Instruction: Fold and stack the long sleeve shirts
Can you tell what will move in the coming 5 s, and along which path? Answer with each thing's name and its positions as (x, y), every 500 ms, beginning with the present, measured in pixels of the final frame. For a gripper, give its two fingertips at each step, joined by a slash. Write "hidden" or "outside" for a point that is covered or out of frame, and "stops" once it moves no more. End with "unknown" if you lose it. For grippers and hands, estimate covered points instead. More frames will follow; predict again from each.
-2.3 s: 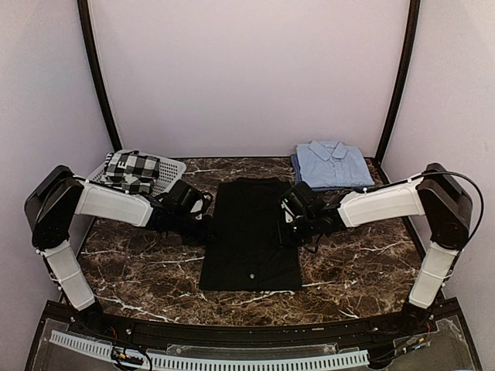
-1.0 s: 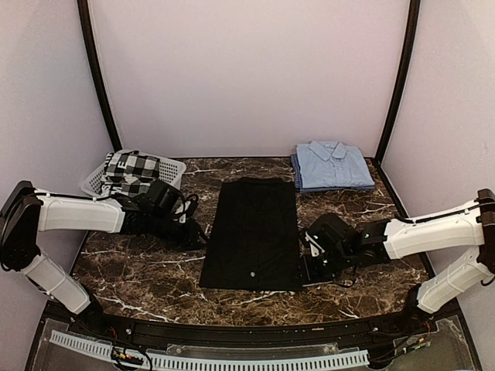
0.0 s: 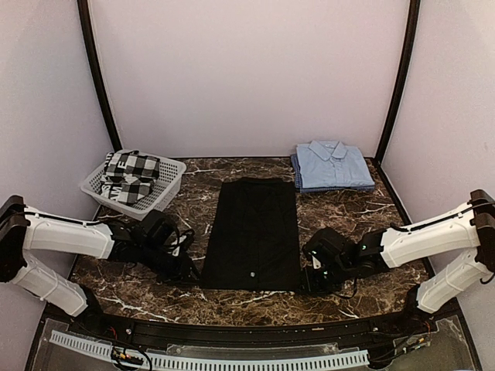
black button-up shirt: (253, 236) (253, 236) (253, 237) (252, 241) (253, 241) (254, 220) (255, 207) (255, 226) (258, 256) (259, 254) (251, 241)
robot's left gripper: (196, 283)/(203, 282) (195, 289)/(202, 287) (200, 288)/(203, 287) (202, 292)/(202, 292) (199, 295)/(200, 295) (207, 222)/(208, 222) (220, 189)/(220, 189) (222, 204)/(222, 204) (208, 248)/(208, 248) (211, 228)/(211, 227) (206, 220)/(207, 220)
robot's right gripper: (296, 291)/(305, 291) (293, 290)/(301, 290) (296, 291)/(298, 291) (299, 293)/(299, 293) (307, 293)/(307, 293) (295, 213)/(295, 213) (282, 186)/(282, 186) (285, 205)/(285, 205) (302, 245)/(302, 245) (301, 227)/(301, 227) (294, 209)/(298, 209)

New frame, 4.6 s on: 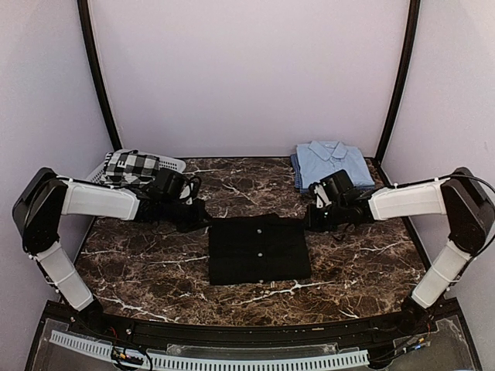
black button-up shirt: (259, 250) (248, 238) (244, 237) (238, 236) (237, 236) (237, 236) (237, 236) (237, 236) (236, 244) (233, 256) (233, 257)
robot's left gripper: (212, 221)/(213, 221) (205, 219)/(206, 219) (199, 204)/(199, 204) (190, 228)/(190, 227) (190, 227)/(190, 227) (184, 229)/(191, 226) (192, 216)/(201, 213) (210, 257)/(214, 256) (209, 270)/(213, 270) (189, 280)/(193, 279) (179, 267)/(183, 266)
robot's right gripper: (302, 224)/(302, 224) (293, 203)/(297, 204) (286, 206)/(291, 207) (271, 218)/(279, 217) (240, 239)/(254, 234) (228, 254)/(249, 244) (227, 246)/(251, 236) (243, 246)/(267, 237) (254, 269)/(278, 259) (256, 271)/(281, 263) (229, 233)/(252, 228)

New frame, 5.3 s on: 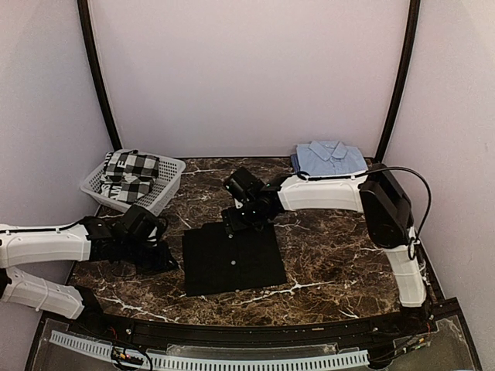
black button-up shirt: (233, 257) (233, 257) (233, 257) (233, 257) (233, 257) (233, 257) (233, 256) (229, 253) (217, 249) (194, 235) (184, 227)
robot's left gripper: (173, 267)/(178, 266) (175, 267)/(180, 265) (178, 242)/(184, 239) (175, 258)/(182, 255) (175, 268)/(187, 261) (182, 267)/(192, 260) (191, 264)/(195, 261) (190, 256)/(191, 255) (180, 239)/(181, 238) (175, 213)/(176, 213) (182, 198)/(183, 198)
robot's right gripper: (226, 227)/(249, 222) (227, 227)/(249, 221) (235, 204)/(254, 201) (248, 225)/(265, 222) (250, 228)/(267, 225) (249, 205)/(267, 203) (262, 195)/(281, 193) (271, 216)/(290, 214) (259, 246)/(267, 245) (226, 248)/(233, 247) (190, 248)/(199, 248)

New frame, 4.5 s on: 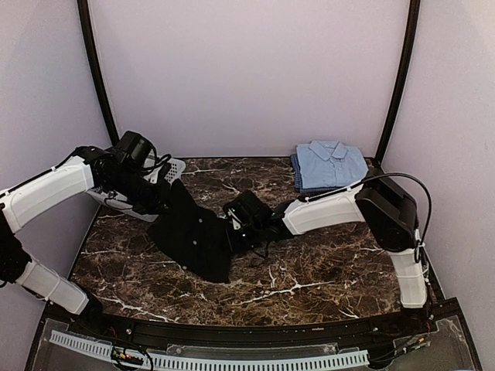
black button-up shirt: (192, 234) (183, 226) (182, 224) (182, 224) (179, 221) (182, 214) (197, 222) (216, 234) (231, 244) stops
robot's left gripper: (176, 211)/(177, 211) (182, 198)/(183, 198) (175, 197)/(176, 197) (170, 197)/(171, 197) (169, 195)/(170, 195) (191, 184)/(192, 184) (197, 190)/(197, 189) (222, 199)/(224, 198) (261, 212)/(277, 205) (191, 214)/(207, 208) (178, 252)/(192, 248)
robot's right gripper: (222, 248)/(229, 246) (190, 248)/(199, 248) (200, 245)/(213, 247) (222, 240)/(231, 241) (212, 234)/(215, 234) (180, 231)/(185, 232) (193, 220)/(199, 224) (251, 181)/(263, 192) (292, 193)/(310, 201) (279, 225)/(298, 228) (273, 242)/(291, 243)

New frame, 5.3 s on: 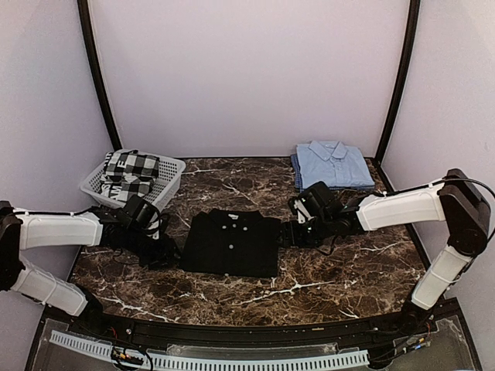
black button-up shirt: (231, 244) (231, 244) (231, 244) (231, 244) (231, 244) (231, 244) (221, 248) (194, 260) stops
robot's left gripper: (172, 265)/(184, 260) (178, 266)/(184, 262) (179, 269)/(180, 268) (163, 266)/(164, 266) (173, 271)/(180, 266) (181, 271)/(186, 267) (171, 271)/(172, 270) (140, 280)/(141, 280) (123, 256)/(145, 238) (146, 218)/(172, 209) (168, 207)/(192, 202)
robot's right gripper: (274, 242)/(293, 243) (276, 242)/(295, 242) (278, 241)/(296, 240) (278, 237)/(297, 236) (278, 236)/(297, 235) (279, 236)/(297, 235) (279, 236)/(297, 234) (282, 233)/(301, 232) (284, 225)/(304, 223) (287, 204)/(306, 204) (294, 193)/(312, 195)

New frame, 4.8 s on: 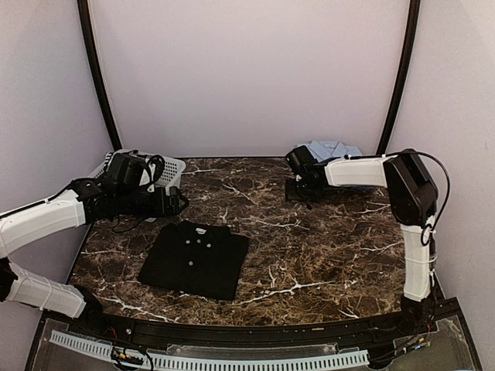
light blue folded shirt: (333, 165) (333, 165) (332, 165) (332, 165) (327, 170) (317, 181) (288, 198) (268, 206) stops
dark blue checked folded shirt: (331, 172) (331, 172) (331, 172) (330, 172) (326, 176) (315, 186) (286, 203) (266, 212) stops
robot's left gripper: (163, 207)/(188, 202) (173, 205)/(197, 202) (176, 207)/(200, 206) (178, 210)/(201, 209) (178, 210)/(201, 210) (179, 211)/(202, 210) (179, 211)/(202, 210) (167, 217)/(192, 212) (139, 238)/(164, 228) (142, 260)/(165, 248) (154, 260)/(164, 253)
robot's right gripper: (290, 195)/(308, 196) (299, 188)/(316, 189) (292, 170)/(313, 168) (300, 183)/(311, 181) (306, 180)/(307, 180) (297, 191)/(298, 191) (243, 218)/(244, 218) (221, 215)/(237, 218) (223, 246)/(243, 247) (230, 261)/(248, 263) (218, 261)/(234, 264)

